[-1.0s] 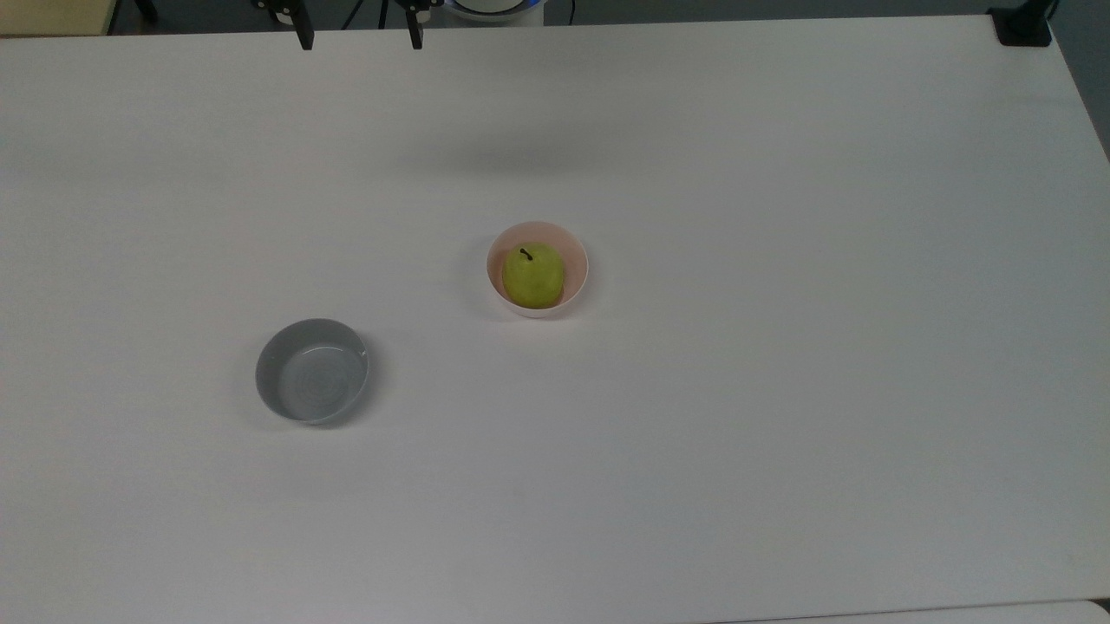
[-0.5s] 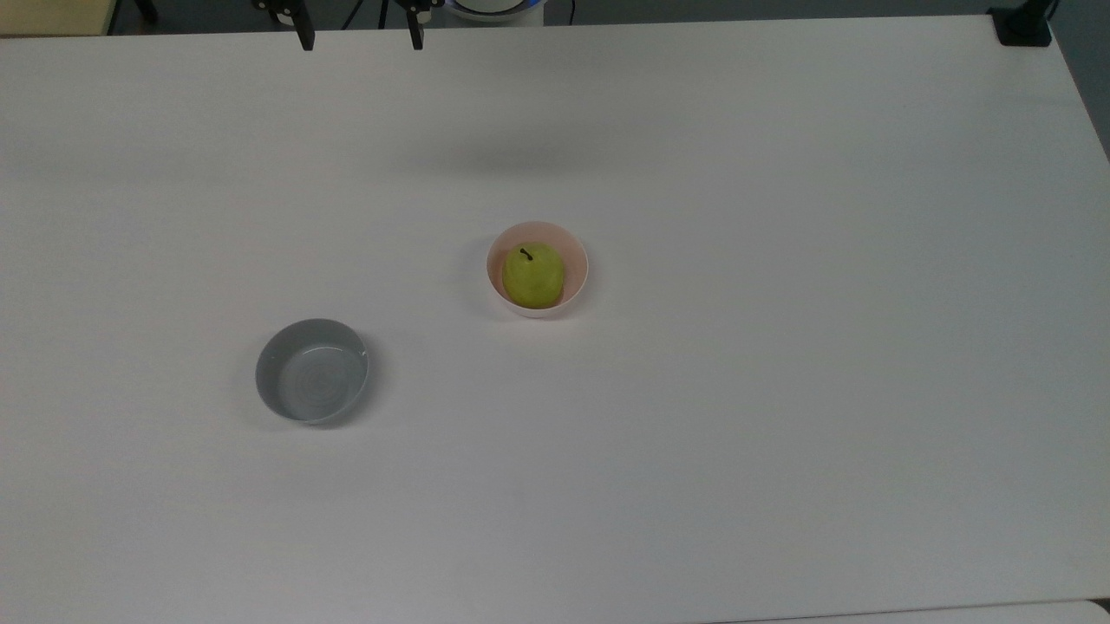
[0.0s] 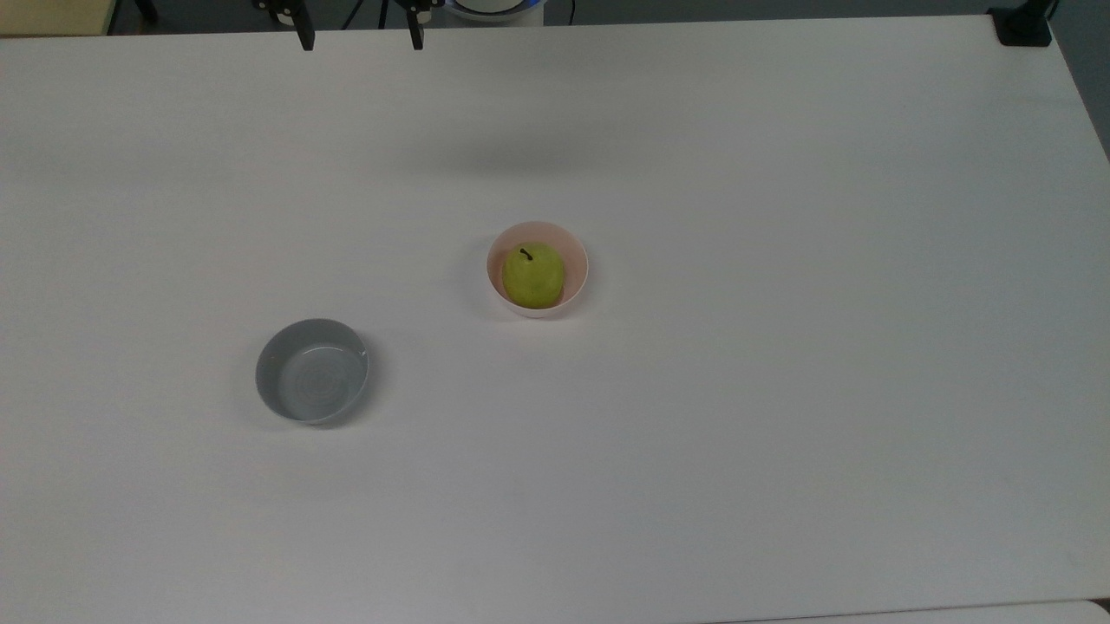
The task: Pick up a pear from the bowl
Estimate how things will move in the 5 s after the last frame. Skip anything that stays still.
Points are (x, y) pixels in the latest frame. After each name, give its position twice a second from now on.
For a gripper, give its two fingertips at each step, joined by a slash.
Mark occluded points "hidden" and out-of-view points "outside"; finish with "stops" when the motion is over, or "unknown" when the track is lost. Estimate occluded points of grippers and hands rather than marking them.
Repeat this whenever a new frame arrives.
green pear: (534, 276) (534, 276) (534, 276) (534, 276) (534, 276) (534, 276) (536, 276) (537, 277) (533, 273) (489, 241) (378, 189)
gripper: (314, 42)/(413, 41) (320, 46)/(418, 43) (382, 104)/(472, 81) (445, 194)/(529, 181) (472, 252)/(549, 240) (489, 269)/(563, 256) (499, 283)/(570, 269) (511, 284)/(562, 274) (508, 283)/(560, 273) (481, 246)/(538, 238) (347, 183)/(410, 178)

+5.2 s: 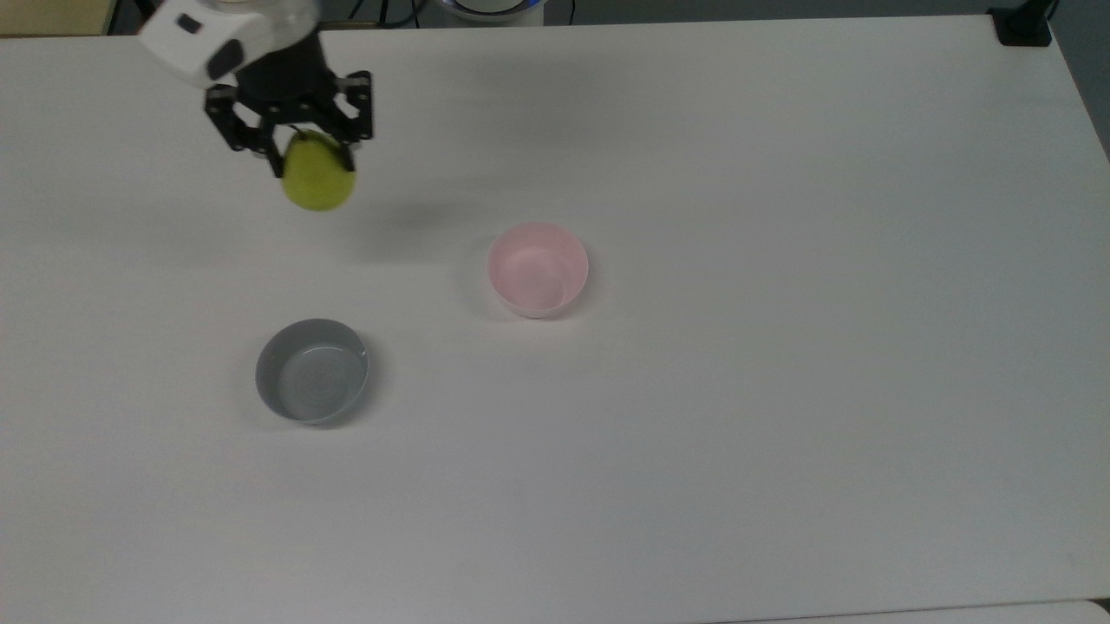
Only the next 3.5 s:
green pear: (317, 170) (231, 162) (202, 212) (200, 229) stops
gripper: (280, 170)/(343, 165) (192, 163)/(254, 159) (168, 218)/(225, 214) (172, 233)/(226, 229) (162, 239)/(231, 235) (148, 203)/(230, 199) (195, 90)/(288, 84) outside

